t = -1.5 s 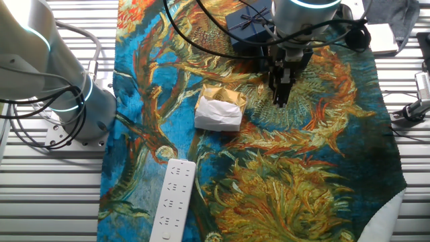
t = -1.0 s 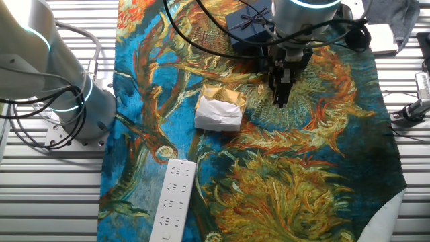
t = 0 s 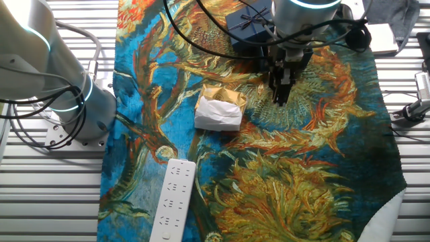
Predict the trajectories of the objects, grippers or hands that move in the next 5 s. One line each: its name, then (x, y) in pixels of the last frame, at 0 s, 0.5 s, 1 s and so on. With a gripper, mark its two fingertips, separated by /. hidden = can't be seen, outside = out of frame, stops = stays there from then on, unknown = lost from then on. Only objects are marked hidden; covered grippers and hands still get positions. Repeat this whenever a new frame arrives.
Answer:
gripper: (273, 68)/(277, 103) (272, 78)/(276, 96) (274, 86)/(274, 89) (274, 87)/(274, 87) (274, 87)/(274, 87) (274, 87)/(274, 87) (274, 87)/(274, 87) (276, 84)/(276, 84) (298, 75)/(298, 75) (312, 68)/(312, 68) (306, 58)/(308, 61)

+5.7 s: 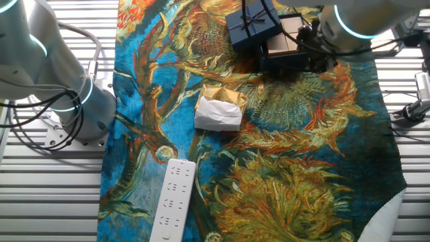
gripper: (301, 53)/(307, 66) (300, 53)/(307, 65) (299, 53)/(307, 65) (298, 55)/(308, 65) (297, 56)/(309, 65) (288, 29)/(304, 43) (284, 8)/(297, 23) (281, 8)/(294, 23) (279, 10)/(298, 29) stops

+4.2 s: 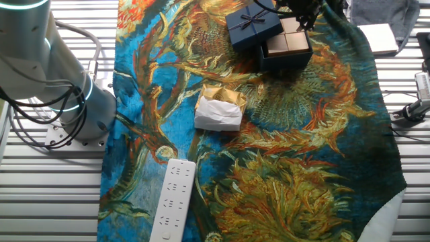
gripper: (279, 10)/(297, 29) (279, 11)/(297, 29) (278, 11)/(297, 29) (278, 11)/(297, 29) (278, 10)/(297, 29) (278, 11)/(297, 30) (278, 12)/(297, 31) (277, 12)/(296, 31) (272, 15)/(290, 34) (271, 16)/(289, 36) (268, 16)/(285, 36)

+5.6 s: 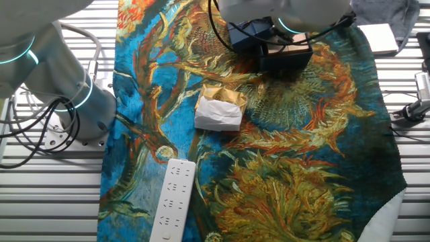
navy gift box lid with ribbon bow: (254, 26) (253, 25) (252, 23) (251, 21) (253, 20) (256, 19) (259, 19) stops
gripper: (265, 15)/(281, 35) (267, 18)/(278, 33) (268, 16)/(277, 30) (269, 16)/(277, 28) (269, 15)/(276, 26) (273, 16)/(279, 26) (276, 16)/(282, 26) (276, 16)/(281, 26) (276, 16)/(281, 26) (276, 16)/(281, 26) (284, 12)/(289, 22)

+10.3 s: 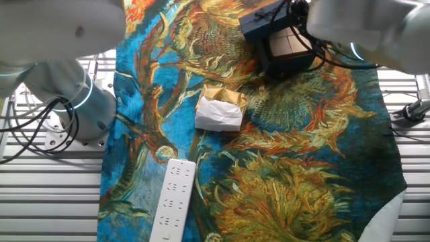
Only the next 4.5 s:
navy gift box lid with ribbon bow: (267, 21) (270, 22) (275, 23) (281, 25) (284, 27) hidden hidden hidden hidden (288, 29)
gripper: (291, 14)/(295, 23) (295, 18)/(298, 27) (303, 18)/(306, 27) (307, 20)/(310, 29) (310, 20)/(312, 29) (310, 21)/(313, 30) stops

